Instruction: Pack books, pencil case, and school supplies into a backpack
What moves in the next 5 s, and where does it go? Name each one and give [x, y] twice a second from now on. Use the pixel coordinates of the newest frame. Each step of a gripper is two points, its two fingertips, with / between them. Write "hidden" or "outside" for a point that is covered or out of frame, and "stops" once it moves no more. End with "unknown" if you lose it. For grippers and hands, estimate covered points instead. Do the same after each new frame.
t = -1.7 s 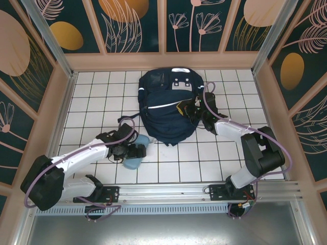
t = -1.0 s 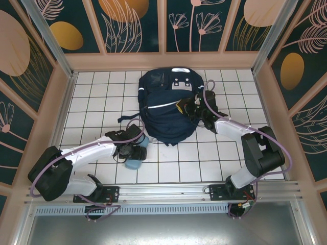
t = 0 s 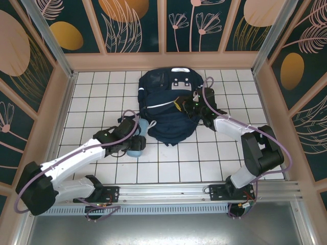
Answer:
light blue pencil case: [138, 138] [153, 130] [167, 123] [166, 121] [166, 118] [166, 116] [165, 113] [164, 107] [165, 104] stops
left gripper: [144, 146]/[134, 142] [156, 138]/[147, 133] [169, 130]/[159, 125] [167, 131]/[159, 125] [166, 132]/[159, 125] [164, 134]/[159, 125] [162, 131]/[159, 125] [160, 123]/[158, 118] [160, 117]/[157, 113] [158, 114]/[156, 109] [157, 117]/[154, 113]

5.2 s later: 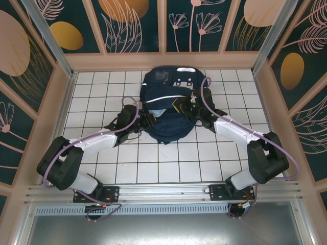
light blue pencil case: [163, 103] [164, 102] [163, 99] [165, 99] [167, 99] [170, 99] [178, 104] [180, 105] [173, 112] [166, 121] [166, 121]
navy blue backpack: [172, 103] [172, 102] [174, 102] [176, 101] [178, 101] [181, 102] [188, 105] [189, 105] [180, 110] [168, 116] [168, 116]
left gripper: [156, 120]/[153, 116] [158, 116]/[155, 111] [154, 111]/[152, 107] [151, 109]/[148, 104] [147, 106]/[144, 101] [145, 104]/[142, 99] [148, 103]/[145, 98] [148, 104]/[145, 99] [150, 104]/[147, 99] [153, 104]/[150, 99] [174, 121]/[174, 116]
right gripper: [173, 104]/[175, 101] [173, 103]/[175, 100] [173, 102]/[176, 100] [176, 103]/[178, 100] [178, 104]/[181, 101] [184, 102]/[186, 99] [202, 91]/[205, 87] [203, 82]/[206, 77] [188, 84]/[189, 79] [169, 89]/[170, 83] [195, 94]/[199, 87]

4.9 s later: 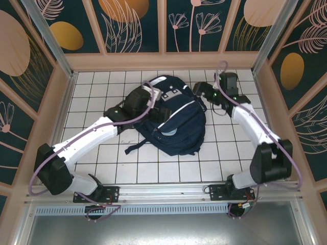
navy blue backpack: [168, 116] [168, 116] [168, 116] [168, 116] [167, 115] [167, 115] [167, 115] [167, 113] [165, 107] [164, 104] [164, 104]
left gripper: [170, 117]/[169, 112] [189, 137]/[191, 133] [182, 122]/[184, 118] [180, 122]/[182, 118] [177, 121]/[179, 117] [175, 120]/[177, 116] [177, 111]/[178, 107] [160, 104]/[159, 99] [150, 102]/[148, 97] [143, 101]/[140, 96] [137, 105]/[133, 99]
right gripper: [193, 91]/[196, 84] [206, 107]/[211, 100] [214, 127]/[210, 113] [194, 129]/[193, 119] [173, 131]/[176, 125] [168, 128]/[171, 124] [182, 124]/[185, 120] [186, 121]/[189, 117] [189, 111]/[192, 106] [175, 109]/[179, 104] [139, 115]/[143, 111]

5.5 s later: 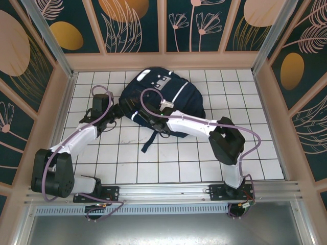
navy blue backpack: [164, 104] [164, 104] [165, 104] [166, 103] [167, 103] [168, 103] [167, 103] [163, 105] [160, 106] [157, 108] [157, 110]
left gripper: [134, 106]/[131, 101] [137, 105]/[134, 100] [142, 105]/[139, 100] [150, 111]/[147, 104] [157, 113]/[155, 105] [161, 110]/[158, 105] [158, 111]/[156, 107] [152, 111]/[150, 107] [146, 111]/[144, 107] [141, 111]/[139, 107] [138, 111]/[136, 107]
right gripper: [139, 114]/[143, 110] [142, 114]/[146, 110] [145, 113]/[149, 110] [150, 114]/[154, 110] [158, 113]/[161, 111] [166, 113]/[169, 110] [171, 115]/[174, 112] [171, 121]/[173, 118] [171, 127]/[173, 124] [172, 131]/[174, 128] [174, 131]/[176, 129]

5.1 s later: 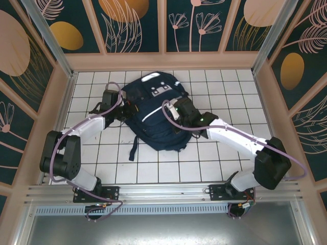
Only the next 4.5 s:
navy blue backpack: [157, 111] [162, 116] [160, 112] [161, 110] [162, 109] [162, 108] stops
left gripper: [138, 111]/[136, 107] [137, 99]/[135, 95] [134, 112]/[132, 108] [136, 113]/[134, 109] [138, 113]/[135, 109] [138, 113]/[136, 109] [136, 110]/[133, 105] [129, 108]/[121, 103] [118, 109]/[101, 110] [106, 110]/[80, 117]
right gripper: [174, 131]/[177, 129] [159, 143]/[162, 141] [153, 137]/[156, 135] [166, 132]/[169, 130] [180, 127]/[183, 125] [185, 119]/[188, 116] [188, 109]/[189, 104] [197, 106]/[201, 99] [208, 109]/[225, 109] [219, 112]/[248, 118]

